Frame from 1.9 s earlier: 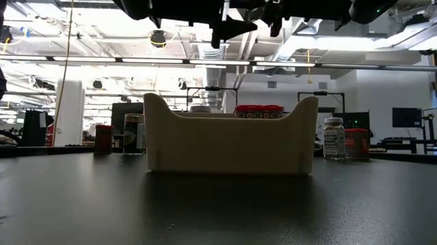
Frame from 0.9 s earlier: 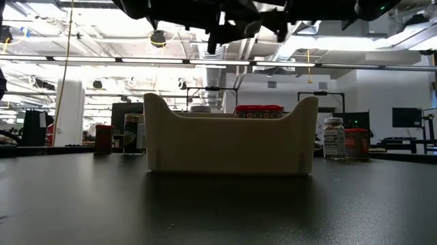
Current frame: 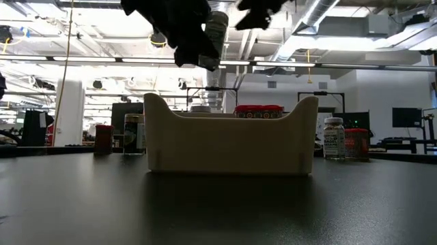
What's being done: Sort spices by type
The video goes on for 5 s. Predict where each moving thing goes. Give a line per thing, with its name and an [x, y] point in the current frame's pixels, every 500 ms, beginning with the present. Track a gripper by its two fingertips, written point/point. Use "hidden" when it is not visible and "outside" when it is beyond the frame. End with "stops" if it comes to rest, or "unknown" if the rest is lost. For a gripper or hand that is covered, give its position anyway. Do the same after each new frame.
clear seasoning jar with white lid: [214, 41] [210, 43] [207, 44] [208, 43] [210, 43] [219, 47] [228, 52] [248, 63] [234, 89] [231, 118] [229, 126]
robot's left gripper: [211, 67]/[212, 57] [204, 68]/[205, 59] [201, 71]/[201, 61] [202, 70]/[202, 61] [204, 69]/[204, 59] [203, 70]/[205, 60] [205, 70]/[207, 57] [198, 64]/[198, 50] [170, 45]/[169, 28] [169, 43]/[168, 24] [169, 42]/[169, 24]
robot's right gripper: [237, 9]/[235, 29] [207, 17]/[204, 37] [206, 25]/[204, 39] [207, 27]/[205, 40] [208, 30]/[207, 42] [210, 33]/[209, 44] [218, 40]/[218, 51] [244, 52]/[243, 63] [229, 83]/[228, 90] [231, 113]/[231, 116] [226, 111]/[226, 114]

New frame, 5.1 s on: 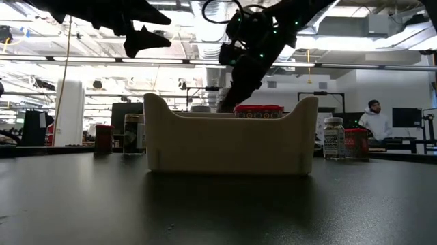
robot's left gripper: [169, 42]/[169, 24] [170, 42]/[169, 24] [170, 42]/[169, 23] [170, 42]/[169, 24] [169, 43]/[169, 24] [169, 43]/[169, 24] [169, 43]/[169, 24] [169, 43]/[169, 24] [168, 45]/[167, 27] [168, 46]/[168, 28] [162, 54]/[167, 39]
robot's right gripper: [222, 109]/[223, 112] [223, 120]/[223, 123] [223, 126]/[222, 127] [223, 126]/[223, 128] [224, 126]/[224, 128] [224, 126]/[224, 128] [224, 126]/[224, 128] [222, 110]/[223, 115] [245, 65]/[249, 78] [295, 86]/[298, 100] [319, 77]/[323, 91]

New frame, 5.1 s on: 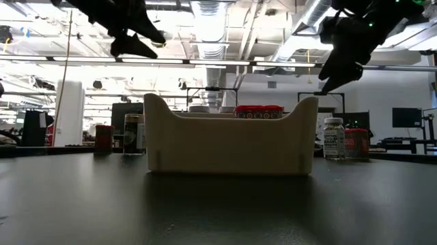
robot's left gripper: [157, 55]/[163, 43] [155, 54]/[164, 45] [156, 61]/[166, 53] [158, 58]/[169, 46] [164, 48]/[168, 26] stops
robot's right gripper: [318, 80]/[323, 93] [314, 94]/[321, 106] [311, 94]/[318, 106] [298, 87]/[311, 98] [307, 82]/[320, 86] [328, 106]/[343, 107] [332, 127]/[347, 125] [329, 125]/[345, 123] [345, 142]/[360, 137] [341, 127]/[358, 123] [347, 129]/[365, 123]

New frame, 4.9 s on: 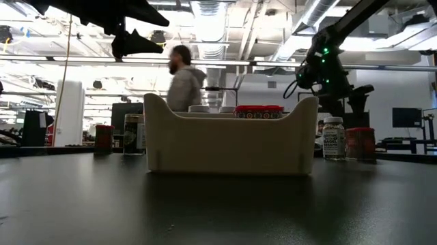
clear seasoning jar with white lid: [334, 139] [334, 139] [334, 139] [331, 139] [330, 139] [330, 139] [330, 139] [335, 125] [302, 81] [273, 65] [260, 93]
robot's right gripper: [347, 127]/[365, 122] [350, 131]/[369, 125] [345, 128]/[364, 125] [348, 131]/[367, 127] [318, 104]/[335, 107] [320, 121]/[330, 122] [329, 139]/[337, 139] [333, 129]/[339, 129] [305, 66]/[309, 71] [274, 62]/[274, 68] [259, 106]/[259, 108]

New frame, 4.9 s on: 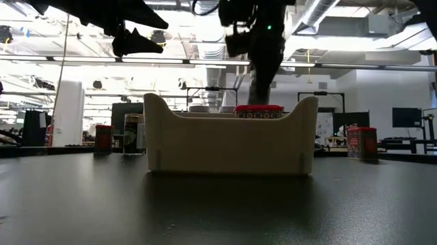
robot's left gripper: [162, 48]/[166, 27] [162, 48]/[166, 27] [162, 48]/[166, 27] [162, 48]/[165, 27] [162, 49]/[165, 28] [161, 51]/[164, 30] [161, 51]/[164, 30] [161, 51]/[164, 30] [161, 50]/[165, 30] [152, 42]/[159, 27] [94, 34]/[117, 14]
robot's right gripper: [260, 98]/[260, 101] [254, 128]/[254, 127] [254, 128]/[253, 127] [251, 128]/[250, 127] [252, 136]/[250, 135] [252, 138]/[250, 136] [255, 136]/[252, 135] [263, 89]/[263, 93] [298, 47]/[303, 59] [325, 83]/[331, 93] [313, 79]/[317, 88]

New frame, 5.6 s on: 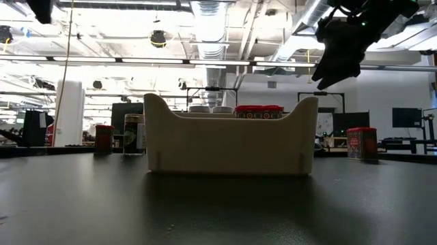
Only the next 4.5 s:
glass spice jar with dark label: hidden hidden hidden hidden hidden hidden hidden hidden [148, 32] [185, 58]
robot's left gripper: [44, 18]/outside outside outside outside outside outside outside [12, 74]/[18, 59] [124, 33]/[137, 22] [182, 55]/[186, 47]

